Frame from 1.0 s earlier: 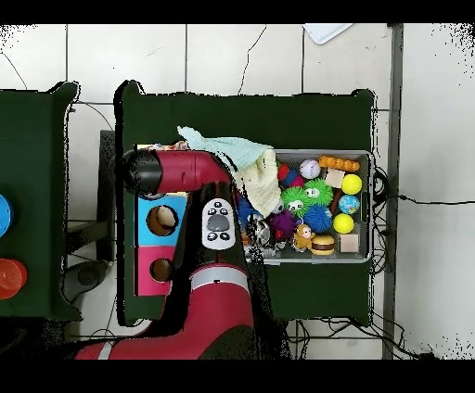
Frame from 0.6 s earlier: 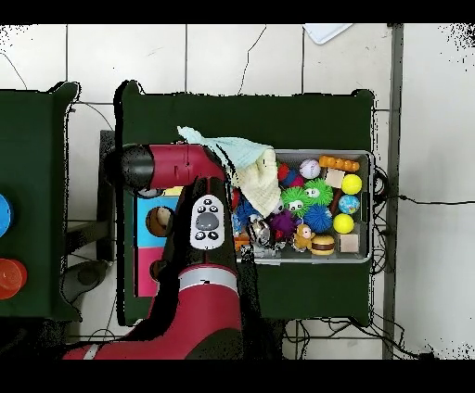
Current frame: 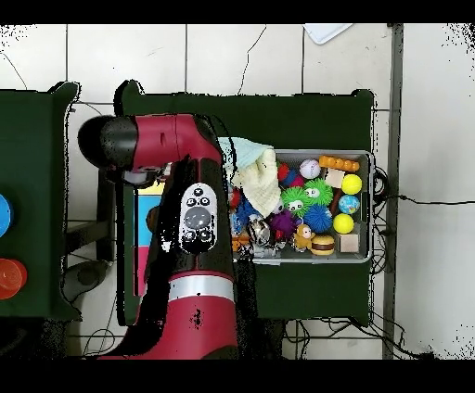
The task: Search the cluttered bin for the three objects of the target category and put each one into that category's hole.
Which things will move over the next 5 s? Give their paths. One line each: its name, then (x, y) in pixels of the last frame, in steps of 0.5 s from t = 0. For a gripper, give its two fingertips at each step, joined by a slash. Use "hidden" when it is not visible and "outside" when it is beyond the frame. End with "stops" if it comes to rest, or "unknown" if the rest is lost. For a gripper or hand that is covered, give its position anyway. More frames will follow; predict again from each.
gripper: (156, 171)/(169, 172) (154, 157)/(170, 159) (165, 130)/(182, 132) (163, 106)/(181, 108) (170, 87)/(184, 88) (182, 105)/(182, 105) (184, 134)/(184, 134) (177, 142)/(177, 142) (171, 143)/(171, 143) stops

